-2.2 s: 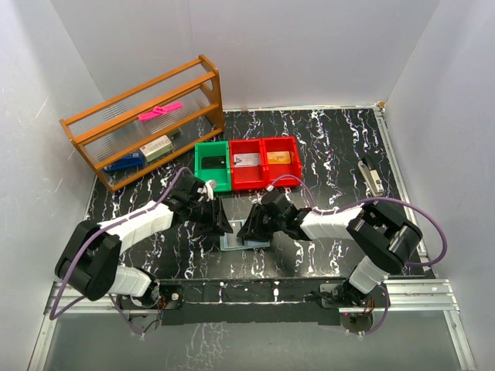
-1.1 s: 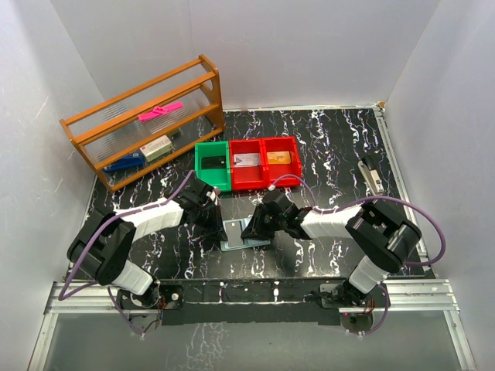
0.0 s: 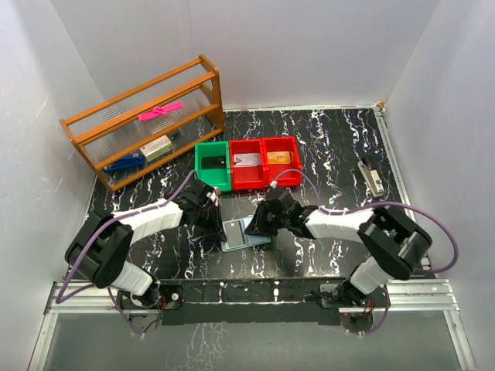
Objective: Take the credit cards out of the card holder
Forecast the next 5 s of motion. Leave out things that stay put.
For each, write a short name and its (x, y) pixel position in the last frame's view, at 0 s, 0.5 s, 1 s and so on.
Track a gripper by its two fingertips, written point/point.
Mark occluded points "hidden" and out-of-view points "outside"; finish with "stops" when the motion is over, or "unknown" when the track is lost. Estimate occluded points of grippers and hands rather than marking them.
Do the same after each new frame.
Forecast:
robot's left gripper: (225, 240)/(226, 239) (225, 240)/(226, 240) (221, 239)/(222, 238) (228, 229)/(235, 227) (227, 237)/(229, 237) (226, 238)/(227, 237) (227, 238)/(228, 237) (225, 236)/(230, 235) (230, 231)/(235, 230) (228, 236)/(231, 236) (229, 236)/(231, 236)

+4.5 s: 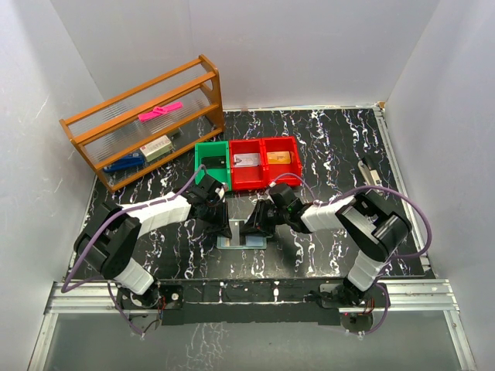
black credit card: (238, 233) (239, 233) (238, 233) (238, 233) (241, 232) (243, 228) (245, 223) (236, 225) (231, 204) hidden hidden
robot's left gripper: (228, 236)/(231, 235) (229, 236)/(231, 236) (229, 236)/(231, 236) (229, 236)/(231, 236) (229, 236)/(231, 236) (228, 237)/(230, 237) (223, 231)/(228, 230) (194, 205)/(211, 203) (143, 200)/(172, 191) (130, 201)/(160, 192) (125, 201)/(155, 190)
robot's right gripper: (241, 231)/(244, 233) (245, 231)/(247, 232) (239, 233)/(242, 235) (241, 232)/(243, 233) (242, 233)/(244, 234) (246, 231)/(248, 231) (247, 224)/(249, 224) (238, 226)/(240, 226) (236, 212)/(237, 211) (218, 177)/(220, 176) (212, 159)/(214, 157)

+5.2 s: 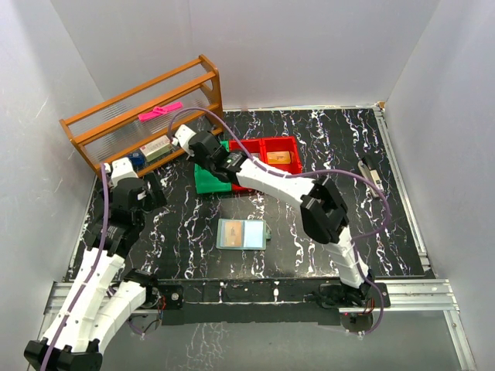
robot's right gripper: (209, 156)/(211, 154) (215, 159)/(215, 157) (213, 158)/(213, 155) (216, 163)/(216, 161) (215, 166)/(216, 162) (217, 168)/(218, 162) (216, 169)/(218, 161) (217, 166)/(219, 158) (214, 167)/(217, 158) (205, 148)/(214, 135) (220, 163)/(240, 155)

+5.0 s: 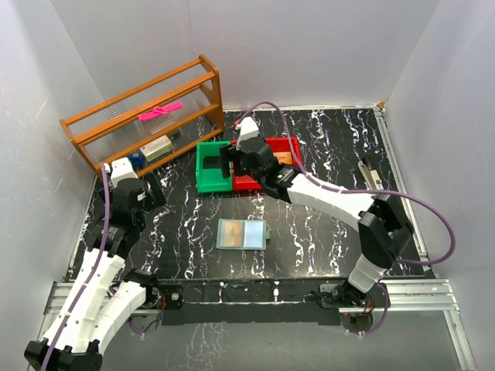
robot's left gripper: (124, 200)/(154, 189) (127, 200)/(157, 190) (128, 200)/(159, 191) (128, 200)/(159, 191) (134, 200)/(164, 191) (139, 200)/(169, 193) (143, 200)/(172, 194) (192, 215)/(211, 209) (186, 218)/(203, 210) (181, 220)/(198, 211) (185, 221)/(202, 212)
robot's right gripper: (220, 163)/(240, 156) (221, 225)/(238, 224) (221, 228)/(239, 226) (218, 229)/(236, 227) stops

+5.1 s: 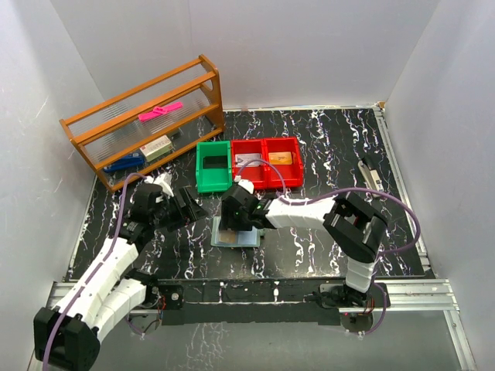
robot's left gripper: (190, 220)/(207, 213) (211, 231)/(219, 228) (197, 220)/(206, 217) (193, 224)/(202, 220) (204, 226)/(214, 222) (216, 227)/(223, 225) (217, 226)/(223, 225) (211, 236)/(218, 234) (199, 232)/(207, 229) (193, 234)/(202, 230) (193, 234)/(202, 230)

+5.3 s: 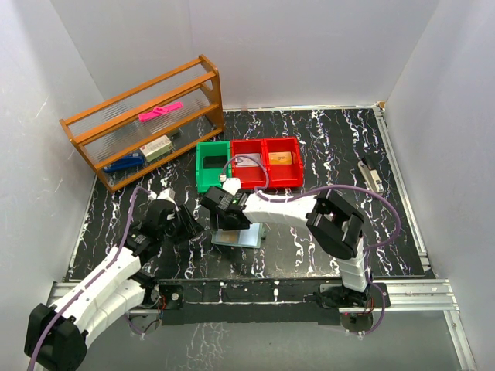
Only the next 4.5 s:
robot's left gripper: (194, 232)/(203, 228) (194, 232)/(203, 228) (203, 231)/(212, 228) (217, 235)/(225, 232) (218, 236)/(226, 233) (219, 235)/(227, 233) (218, 229)/(227, 227) (223, 228)/(231, 226) stops

